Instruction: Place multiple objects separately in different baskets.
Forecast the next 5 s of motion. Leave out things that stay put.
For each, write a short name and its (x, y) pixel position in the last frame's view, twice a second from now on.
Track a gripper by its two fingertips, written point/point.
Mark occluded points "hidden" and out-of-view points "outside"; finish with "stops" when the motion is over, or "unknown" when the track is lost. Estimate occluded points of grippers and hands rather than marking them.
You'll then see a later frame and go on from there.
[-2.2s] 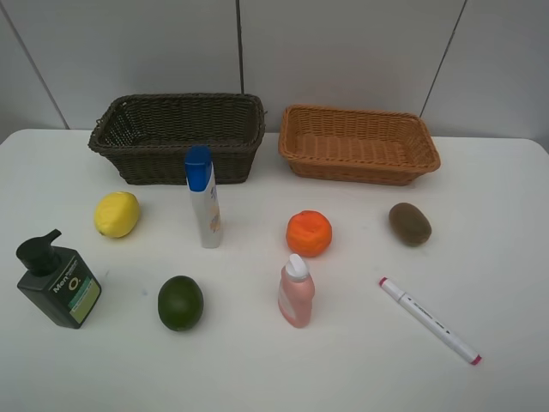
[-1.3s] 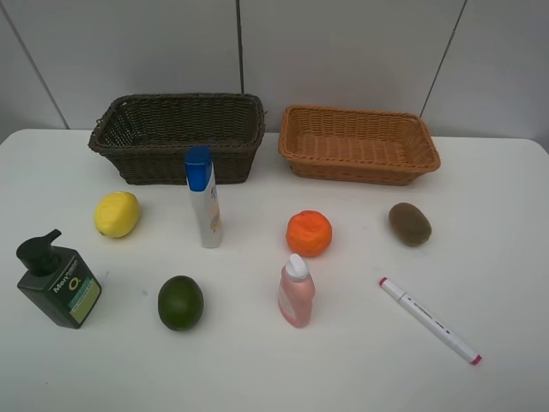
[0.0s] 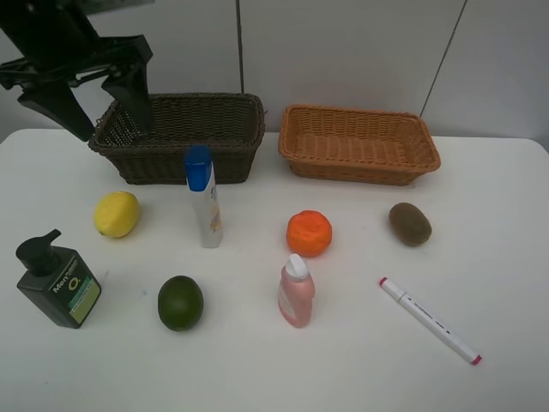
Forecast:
white bottle with blue cap: (204, 197) (204, 197) (204, 197) (211, 167) (194, 153) (171, 147) (148, 140) (136, 138) stops
left gripper: (88, 140)/(147, 132) (154, 173)/(213, 171) (174, 199)/(220, 201) (187, 168)/(221, 173) (178, 137)/(215, 139) (163, 111)/(206, 108) (148, 84)/(198, 77) (81, 98)/(145, 88) (23, 220)/(52, 213) outside (0, 296)/(50, 286)

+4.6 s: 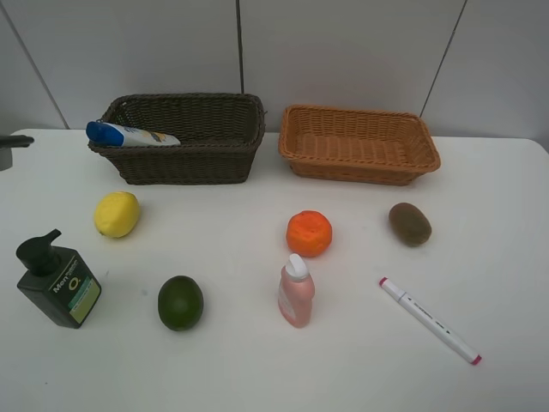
dark green pump bottle: (57, 282) (57, 282) (57, 282) (78, 220) (130, 131) (160, 114) (176, 126) stops
left gripper: outside (0, 296)/(50, 286) (26, 293)/(61, 291) (58, 227)/(90, 226) (114, 134)/(143, 132) (147, 113)/(171, 110) (133, 99)/(179, 97) (80, 111)/(141, 104) (33, 160)/(102, 155) (37, 213)/(103, 216) (73, 210)/(128, 215)

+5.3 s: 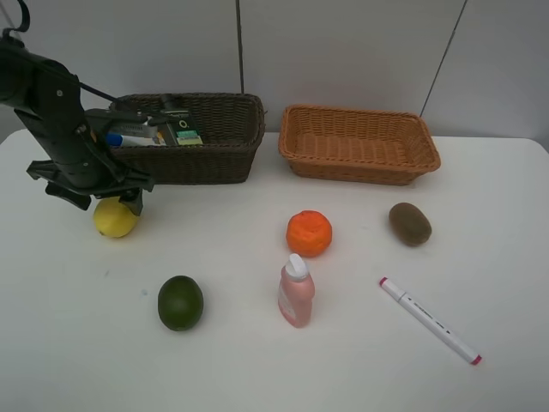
yellow lemon: (117, 215) (117, 215) (120, 201) (188, 139) (288, 101) (333, 134) (373, 137) (382, 143) (383, 148) stops
left gripper: (85, 209)/(137, 215) (95, 221)/(145, 227) (101, 208)/(144, 214) (169, 143)/(214, 150) (263, 98)/(306, 102) (295, 118)/(337, 123) (274, 98)/(324, 102) (181, 189)/(247, 192) (106, 283)/(184, 281) (131, 310)/(199, 298) (144, 319)/(206, 314)

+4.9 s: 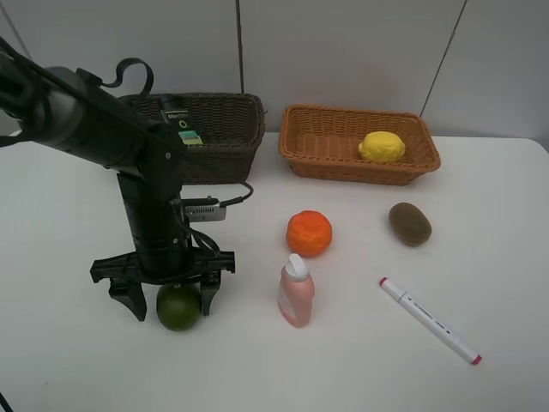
green avocado: (179, 303) (182, 298) (247, 164) (315, 92) (309, 131) (312, 134) (316, 134) stops
left gripper: (142, 320)/(206, 315) (158, 306)/(208, 303) (223, 168)/(274, 166) (302, 93)/(330, 96) (297, 90)/(341, 93) (252, 64)/(304, 70) (87, 43)/(154, 56) outside outside outside outside

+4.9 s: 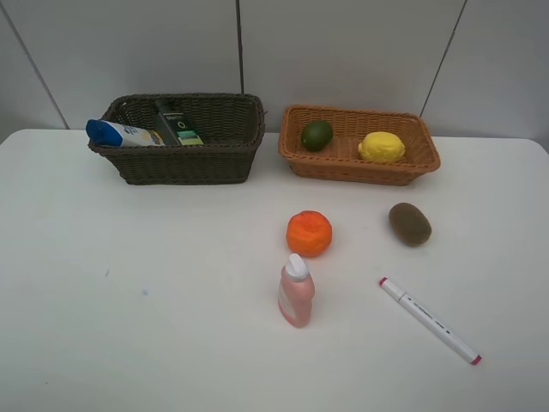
brown kiwi: (410, 224) (410, 224) (410, 224) (410, 224) (410, 224) (410, 224) (411, 224) (423, 223) (419, 186) (404, 142) (401, 129)
right gripper: outside outside outside (486, 211)/(547, 213) (443, 209)/(499, 209) (400, 208)/(451, 208) (391, 238)/(438, 233) (402, 240)/(442, 228) (400, 200)/(439, 190) (388, 148)/(425, 144) (361, 155)/(402, 149)

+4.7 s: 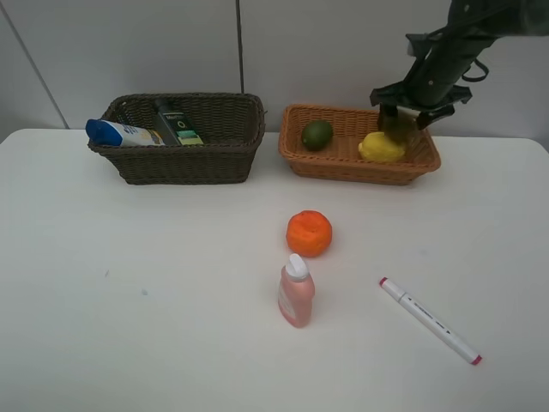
green avocado: (317, 135) (317, 135) (317, 135) (317, 135) (317, 135) (317, 135) (317, 135) (315, 134) (308, 131) stops
brown kiwi: (399, 126) (402, 131) (406, 136) (407, 138) (407, 138) (407, 138) (407, 138) (407, 138) (407, 136) (408, 137) (409, 141)
orange tangerine: (309, 233) (309, 233) (309, 233) (309, 233) (310, 233) (311, 226) (318, 182) (347, 115) (343, 128) (340, 148) (340, 148)
right gripper: (383, 130)/(420, 128) (349, 169)/(392, 161) (314, 207)/(364, 195) (294, 234)/(346, 219) (292, 246)/(340, 230) (290, 249)/(335, 232) (295, 204)/(338, 189) (326, 129)/(370, 121) (333, 136)/(379, 131) (349, 153)/(403, 149) (386, 282)/(446, 270)

